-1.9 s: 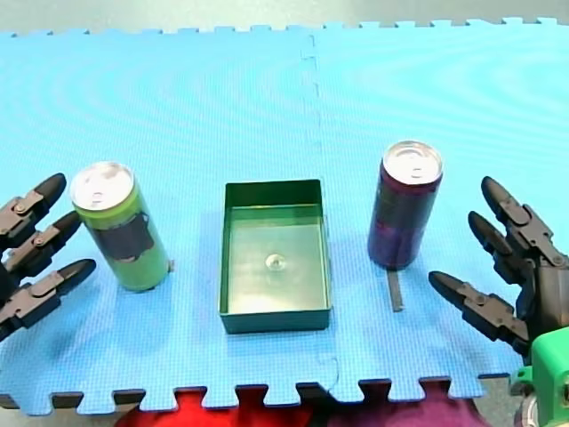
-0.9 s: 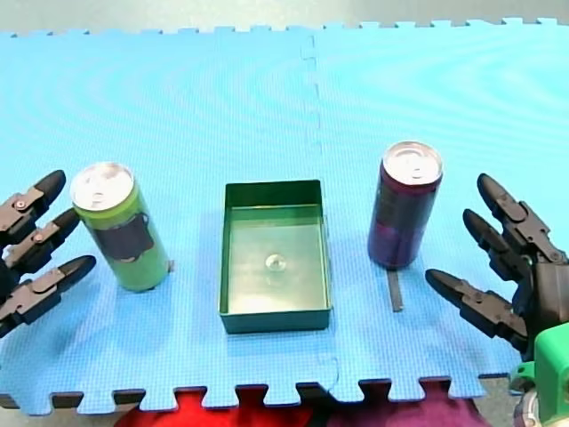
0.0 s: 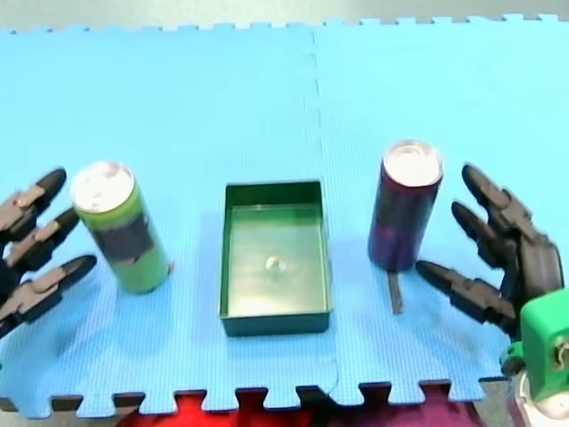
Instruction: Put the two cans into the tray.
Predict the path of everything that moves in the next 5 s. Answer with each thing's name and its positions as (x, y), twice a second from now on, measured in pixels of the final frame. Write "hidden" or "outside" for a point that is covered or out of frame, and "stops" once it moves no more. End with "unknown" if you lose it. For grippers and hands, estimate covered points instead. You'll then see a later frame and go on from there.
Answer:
robot's left hand: (82, 236) (82, 236) (82, 236) (81, 236) (81, 235) (80, 234) (72, 233) (68, 233) (65, 234) (62, 234) (60, 234)
robot's right hand: (425, 231) (415, 225) (411, 223) (409, 223) (406, 226) (399, 218) (389, 212) (384, 210) (380, 211) (378, 207) (378, 200)

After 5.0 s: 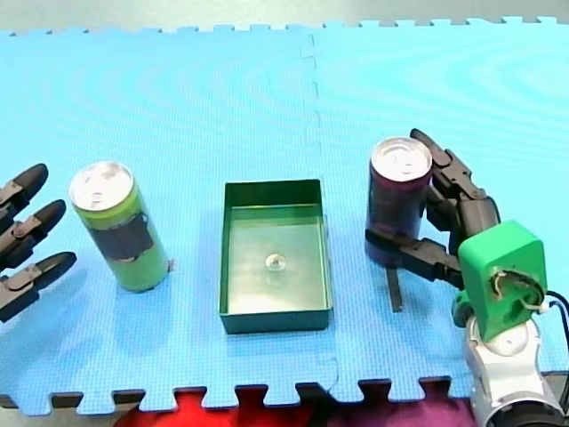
purple can: (397, 202) (398, 202) (397, 201) (395, 199) (396, 198) (405, 193) (409, 187) (406, 126) (398, 108) (368, 88) (325, 94)
robot's left hand: (60, 234) (59, 235) (59, 235) (59, 232) (61, 232) (61, 231) (61, 232) (64, 234) (69, 233) (77, 232) (85, 231)
robot's right hand: (378, 200) (378, 196) (377, 191) (373, 185) (369, 187) (379, 179) (381, 175) (379, 113) (370, 95) (335, 80) (294, 86)

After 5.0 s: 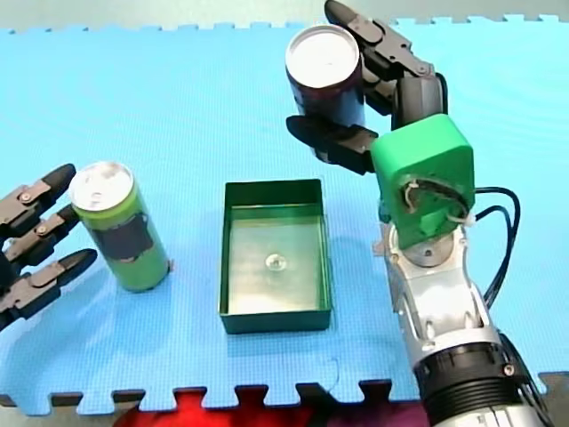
purple can: (328, 93) (277, 108) (277, 124) (285, 133) (284, 149) (287, 149) (292, 151) (297, 153) (294, 165) (292, 179) (294, 192)
robot's left hand: (84, 231) (83, 229) (75, 233) (66, 237) (62, 239) (61, 241) (61, 243) (58, 246) (60, 248) (62, 249) (65, 250)
robot's right hand: (298, 85) (242, 100) (241, 112) (249, 122) (252, 138) (255, 139) (260, 138) (260, 140) (257, 154) (257, 168) (259, 183)

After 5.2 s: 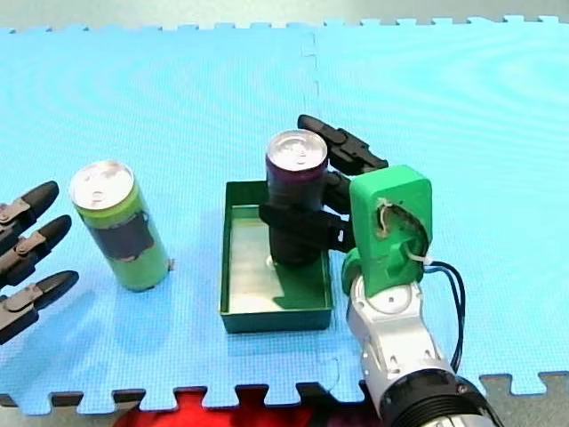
purple can: (296, 197) (300, 197) (300, 197) (268, 192) (277, 189) (278, 190) (280, 193) (288, 196) stops
robot's right hand: (260, 182) (264, 181) (264, 181) (247, 171) (256, 160) (256, 156) (265, 167) (279, 176) (281, 176) (294, 180) (321, 199)

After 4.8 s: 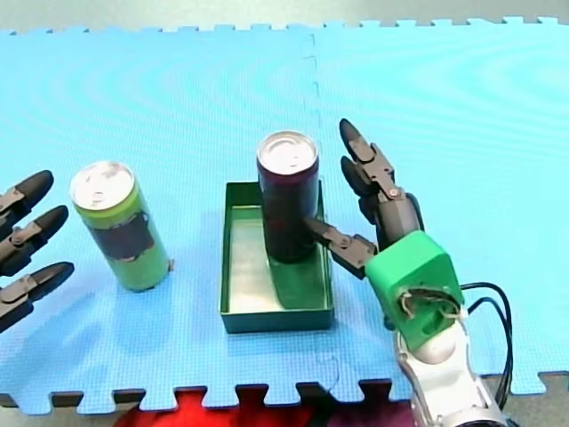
robot's left hand: (60, 242) (60, 241) (59, 245) (60, 244) (67, 242) (82, 235) (83, 241) (90, 251) (105, 246) (119, 237) (127, 234)
robot's right hand: (317, 195) (344, 210) (438, 240) (468, 235) (472, 231) (461, 231) (465, 229) (466, 226) (465, 226) (468, 228) (473, 229)

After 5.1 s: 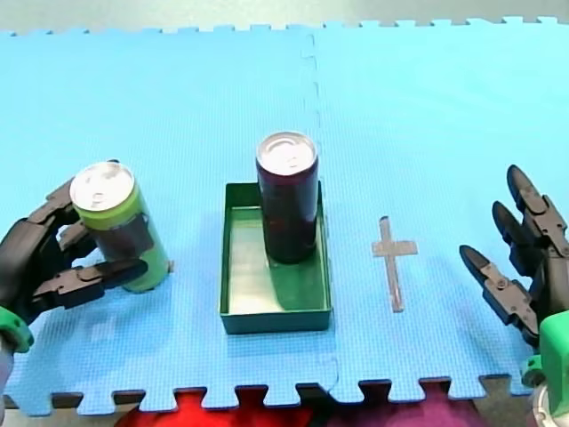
green can: (120, 226) (125, 227) (126, 226) (125, 220) (106, 203) (101, 183) (124, 180) (153, 182) (180, 166) (214, 168) (237, 187)
robot's left hand: (127, 233) (137, 226) (140, 224) (149, 213) (128, 208) (136, 179) (159, 179) (189, 183) (227, 177) (258, 175) (276, 196)
robot's right hand: (473, 229) (474, 228) (475, 229) (477, 229) (481, 229) (474, 228) (463, 231) (461, 232) (457, 234) (451, 235) (454, 232)

